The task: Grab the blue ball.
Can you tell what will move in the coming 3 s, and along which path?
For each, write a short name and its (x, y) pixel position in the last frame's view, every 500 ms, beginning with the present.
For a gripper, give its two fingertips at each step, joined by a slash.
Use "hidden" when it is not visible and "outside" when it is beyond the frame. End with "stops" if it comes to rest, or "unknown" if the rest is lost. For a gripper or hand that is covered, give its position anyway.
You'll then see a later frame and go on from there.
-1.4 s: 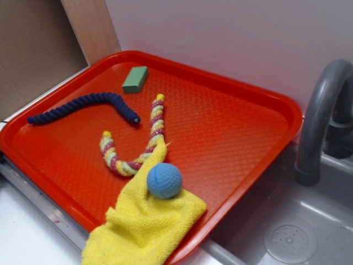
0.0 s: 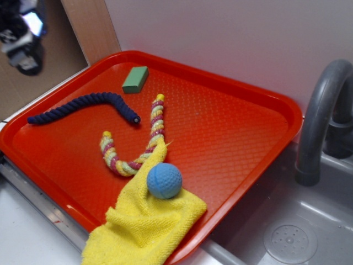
blue ball: (164, 181) (164, 181) (164, 181) (163, 182) (154, 169) (127, 121) (97, 66)
yellow cloth: (143, 222) (143, 222) (143, 222) (142, 221) (141, 215) (140, 187) (137, 134)
robot's right gripper: (40, 32)/(36, 59) (133, 95)/(123, 132) (180, 156)/(167, 199) (186, 184)/(169, 226) (179, 193)/(168, 221) (155, 115)/(152, 131) (84, 35)/(89, 41)

